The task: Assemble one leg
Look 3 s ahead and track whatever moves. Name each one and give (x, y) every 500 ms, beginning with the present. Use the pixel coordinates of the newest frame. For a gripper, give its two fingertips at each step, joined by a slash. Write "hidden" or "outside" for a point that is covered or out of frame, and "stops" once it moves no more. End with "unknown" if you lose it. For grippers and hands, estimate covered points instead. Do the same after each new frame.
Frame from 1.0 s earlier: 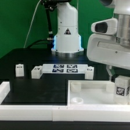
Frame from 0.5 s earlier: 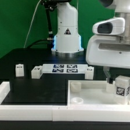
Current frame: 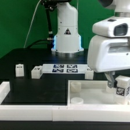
white table leg with tags: (122, 90) (122, 90) (122, 90) (122, 90) (124, 91) (120, 89) (121, 89)
white square tabletop: (98, 96) (98, 96) (97, 96) (97, 96) (98, 95) (96, 92) (96, 95)
gripper: (117, 87)/outside (120, 89)/outside (122, 88)/(129, 84) (120, 86)/outside (120, 84)/outside (113, 82)/(125, 87) (107, 80)/(127, 89)

